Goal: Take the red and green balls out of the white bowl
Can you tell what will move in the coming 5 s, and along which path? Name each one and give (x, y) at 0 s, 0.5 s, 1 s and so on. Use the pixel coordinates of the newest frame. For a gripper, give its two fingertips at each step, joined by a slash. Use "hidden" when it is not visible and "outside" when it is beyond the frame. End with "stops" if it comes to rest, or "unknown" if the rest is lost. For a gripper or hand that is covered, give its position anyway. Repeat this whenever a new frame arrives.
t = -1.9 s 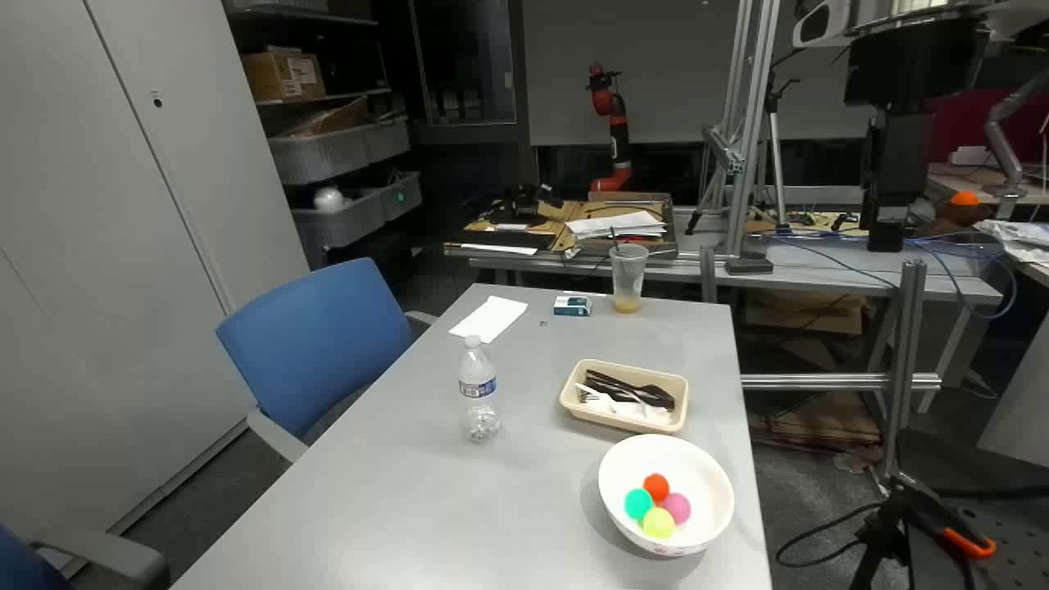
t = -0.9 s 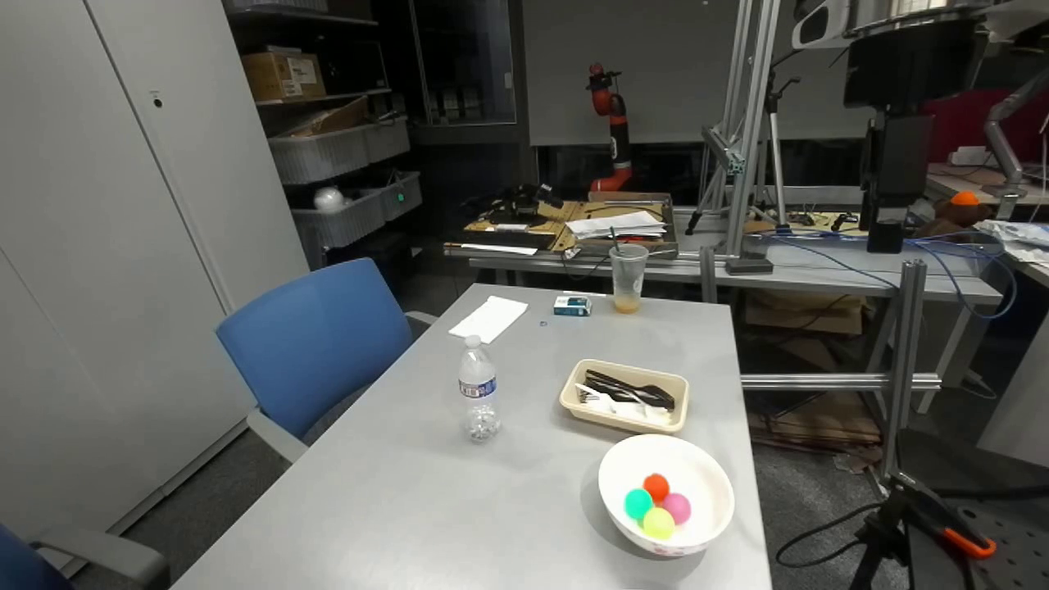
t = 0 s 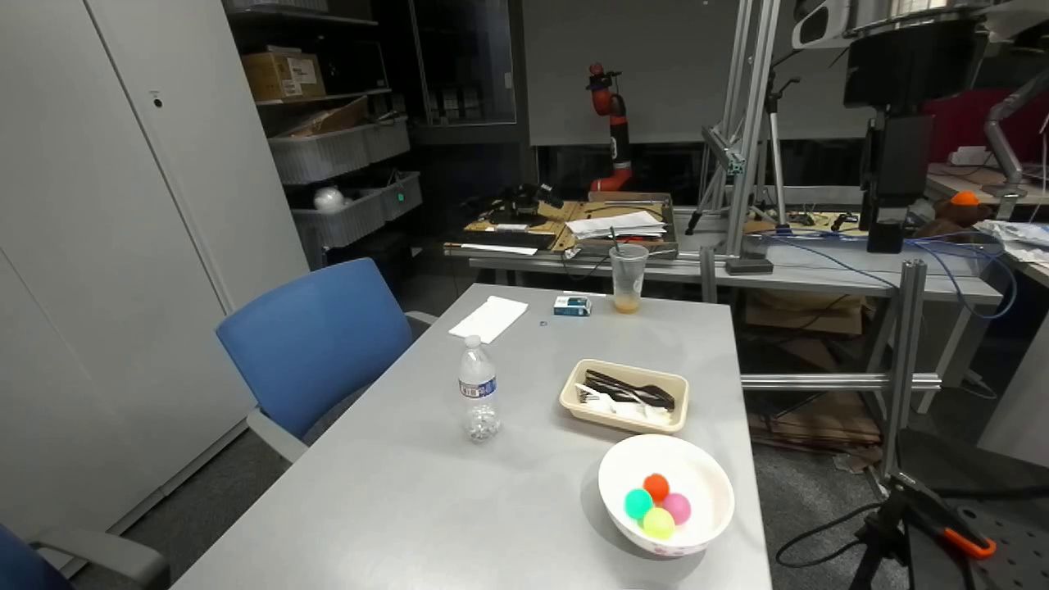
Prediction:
gripper: (873, 227)/(882, 248) (864, 225)/(871, 246) (851, 220)/(855, 242) (851, 220)/(855, 242) (808, 185)/(803, 203) (758, 164)/(744, 180) (752, 196)/(739, 219) (751, 291)/(742, 328) (721, 329)/(707, 369) (711, 335)/(694, 374) (726, 340)/(692, 378)

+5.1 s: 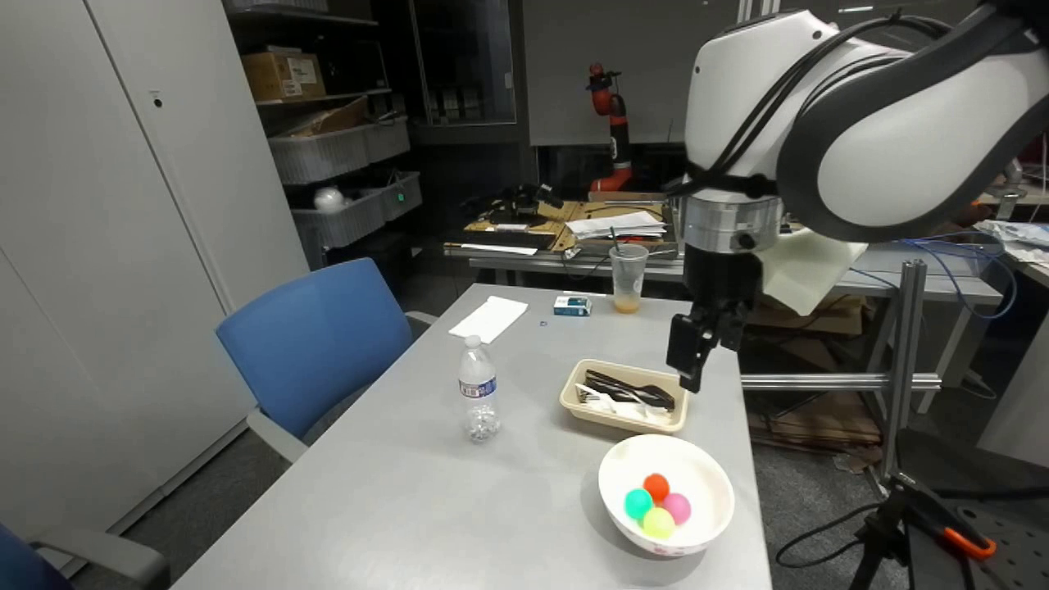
gripper: (727, 345)/(691, 384) (732, 363)/(692, 402) (736, 376)/(693, 415) (729, 418)/(678, 454) (704, 442)/(651, 470) (695, 435)/(642, 456) (694, 433)/(637, 449) (693, 434)/(635, 447) (701, 449)/(643, 464) (696, 470)/(640, 481) (682, 474)/(625, 481)

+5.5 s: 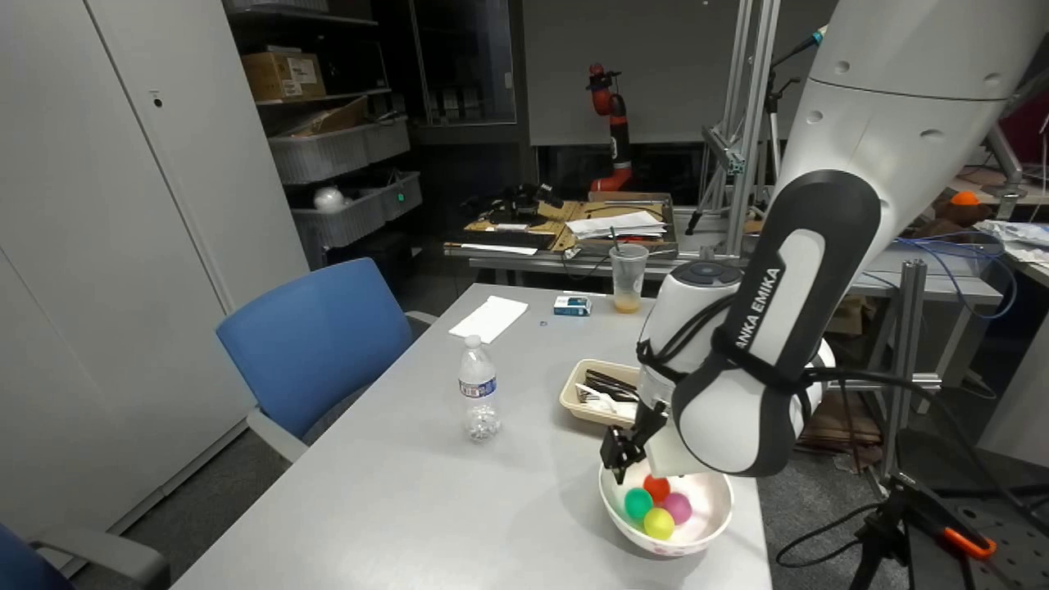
red ball: (656, 487) (656, 487) (656, 487) (651, 487) (647, 487) (647, 487) (650, 489) (652, 484) (647, 470) (635, 469) (619, 483)
gripper: (676, 472)/(621, 479) (677, 473)/(622, 481) (674, 475)/(624, 482) (659, 481)/(637, 484) (660, 481)/(637, 484) (660, 481)/(637, 484) (660, 481)/(639, 488) (666, 476)/(647, 486) (659, 462)/(638, 469) (647, 449)/(626, 455) (633, 438)/(611, 445)

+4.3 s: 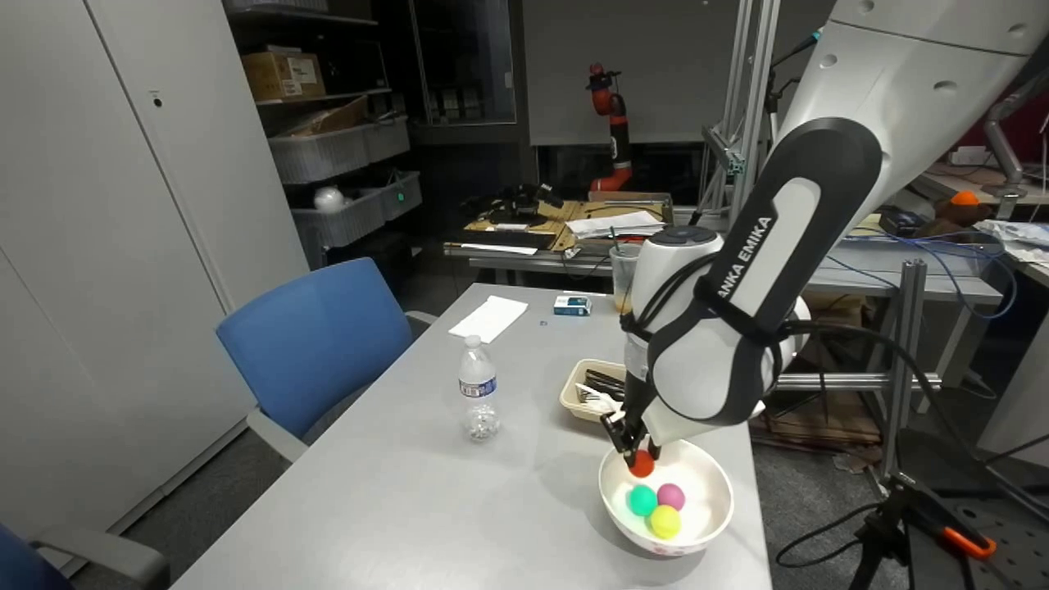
red ball: (641, 464) (624, 479) (608, 493) (608, 525) (649, 587) hidden hidden hidden hidden hidden hidden
gripper: (652, 455)/(631, 462) (637, 438)/(616, 444) (617, 449)/(593, 455) (622, 511)/(597, 520) (660, 571)/(636, 583) outside outside outside outside (654, 587)/outside (658, 534)/(602, 564)

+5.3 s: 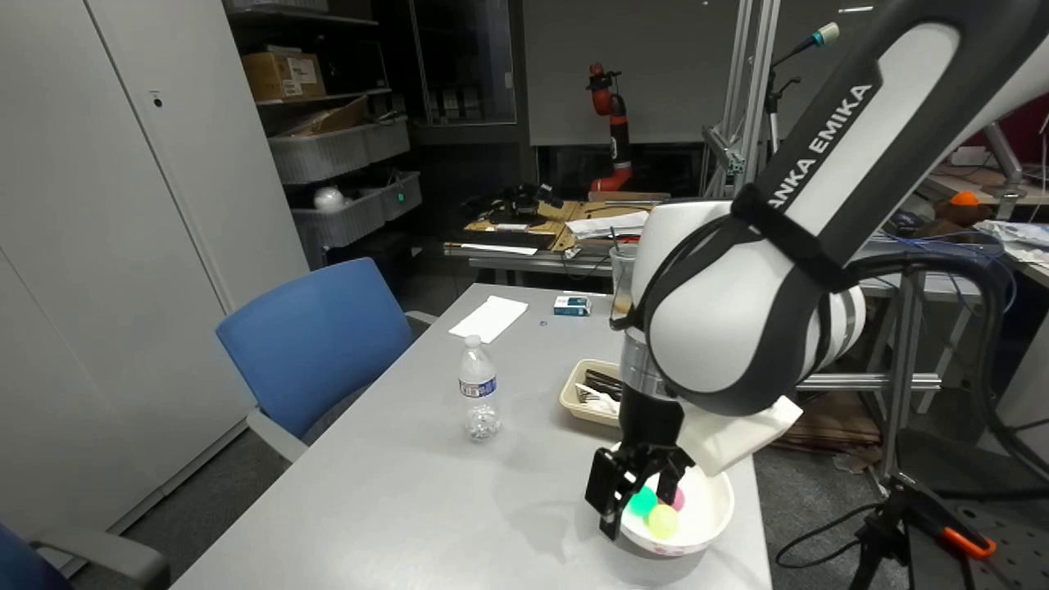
gripper: (663, 499)/(613, 531) (666, 449)/(619, 478) (671, 439)/(627, 470) (669, 445)/(627, 475) (664, 459)/(624, 489) (648, 448)/(613, 479) (657, 448)/(623, 481) (659, 465)/(628, 502) (653, 473)/(625, 512) (647, 485)/(628, 512) (645, 490)/(632, 507)

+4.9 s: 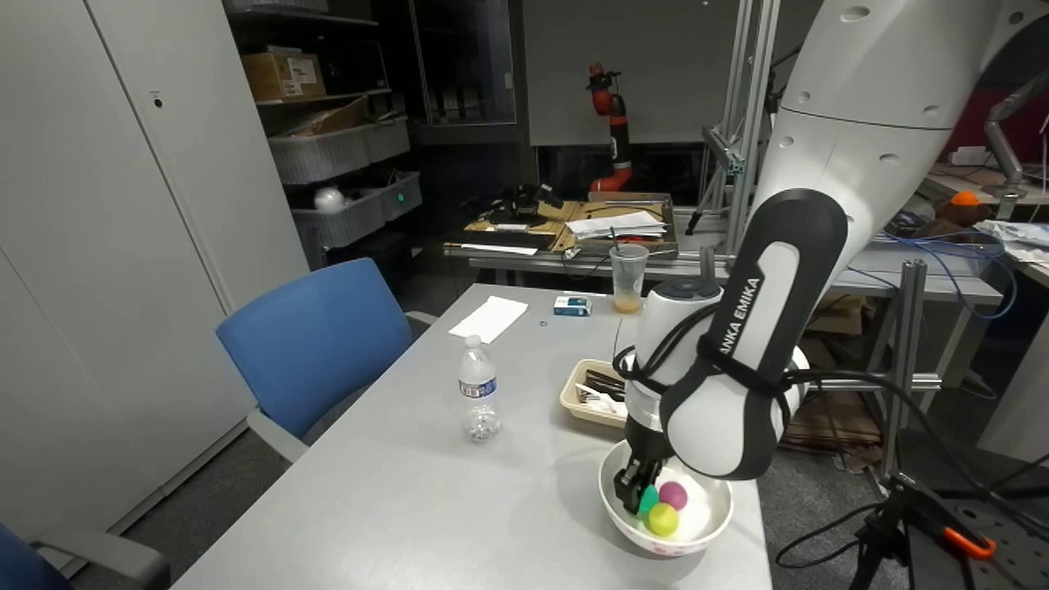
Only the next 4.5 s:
green ball: (646, 500) (645, 483) (638, 456) (625, 446) (598, 474) (603, 523) (623, 571) hidden hidden hidden
pink ball: (672, 495) (673, 494) (664, 485) (667, 493) (659, 489) (650, 488) hidden hidden hidden hidden
gripper: (645, 490)/(632, 508) (648, 475)/(634, 492) (639, 451)/(626, 468) (626, 439)/(612, 456) (593, 466)/(576, 484) (600, 513)/(582, 532) (624, 565)/(607, 586) outside outside outside

